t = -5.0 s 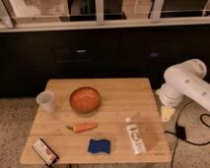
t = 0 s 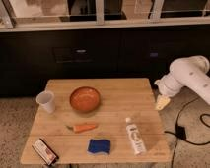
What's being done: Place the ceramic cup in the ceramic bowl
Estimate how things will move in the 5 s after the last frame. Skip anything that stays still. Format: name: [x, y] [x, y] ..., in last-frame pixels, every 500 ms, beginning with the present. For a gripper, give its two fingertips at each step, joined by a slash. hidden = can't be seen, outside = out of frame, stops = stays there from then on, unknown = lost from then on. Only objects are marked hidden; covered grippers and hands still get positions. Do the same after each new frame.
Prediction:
robot's right gripper: [157, 109]/[155, 87] [155, 107]/[153, 85] [154, 105]/[153, 83] [152, 102]/[149, 81] [148, 101]/[145, 79] [142, 99]/[139, 78] [140, 99]/[136, 77] [133, 98]/[129, 76] [125, 99]/[121, 77] [120, 100]/[115, 78] [114, 100]/[108, 78]

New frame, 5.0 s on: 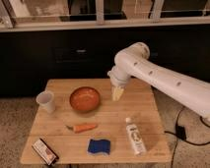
robot's right gripper: [114, 100]/[108, 78] [105, 99]/[98, 77] [95, 98]/[87, 76] [87, 96]/[77, 75] [81, 95]/[70, 76] [71, 96]/[59, 78] [65, 98]/[51, 80] [61, 101]/[47, 83] [60, 103]/[45, 87] [59, 105]/[44, 89] [59, 106]/[44, 91]

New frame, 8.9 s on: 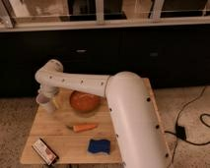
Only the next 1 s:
robot's right gripper: [58, 108]/[41, 95] [58, 109]/[42, 99] [54, 108]/[48, 104]

